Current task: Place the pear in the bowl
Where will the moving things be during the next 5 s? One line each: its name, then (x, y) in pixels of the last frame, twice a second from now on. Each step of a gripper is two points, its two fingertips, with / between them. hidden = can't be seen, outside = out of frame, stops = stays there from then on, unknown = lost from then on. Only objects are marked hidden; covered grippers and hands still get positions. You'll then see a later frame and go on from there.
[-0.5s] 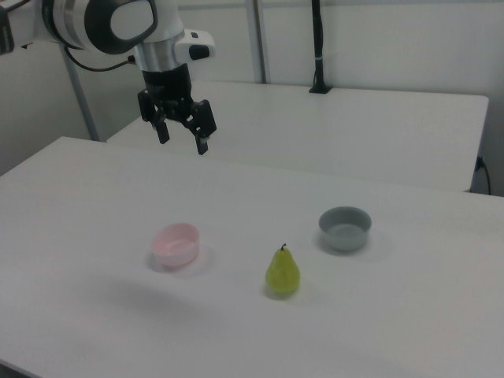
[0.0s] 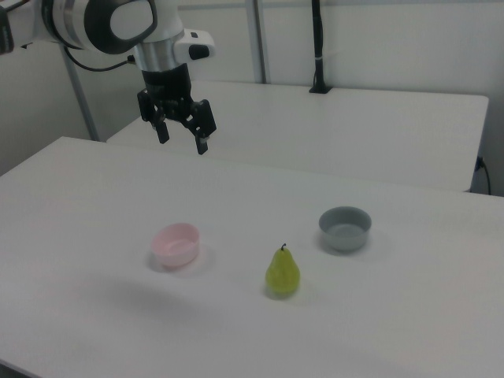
green pear: (283, 272) (283, 272) (283, 272) (283, 272) (283, 272) (283, 272) (283, 272) (280, 266) (263, 234) (245, 203) (219, 169)
gripper: (202, 152)/(167, 143) (204, 152)/(167, 144) (234, 161)/(190, 160) (278, 199)/(235, 198) (292, 234)/(252, 229) (299, 263)/(260, 257) (304, 276)/(266, 270) (300, 276)/(272, 272) (285, 245)/(255, 240) (265, 210)/(235, 204) (241, 179)/(211, 173)

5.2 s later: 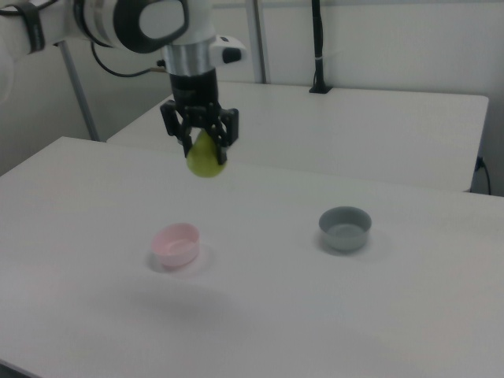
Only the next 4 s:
green pear: (206, 154) (189, 178) (172, 202) (170, 217) (170, 230) (169, 239) stops
gripper: (223, 163)/(193, 158) (191, 164)/(162, 160) (186, 207)/(160, 204) (188, 232)/(163, 230) (186, 240)/(162, 237) (191, 230)/(159, 225) (199, 189)/(165, 182) (204, 159)/(169, 150) (213, 157)/(175, 150)

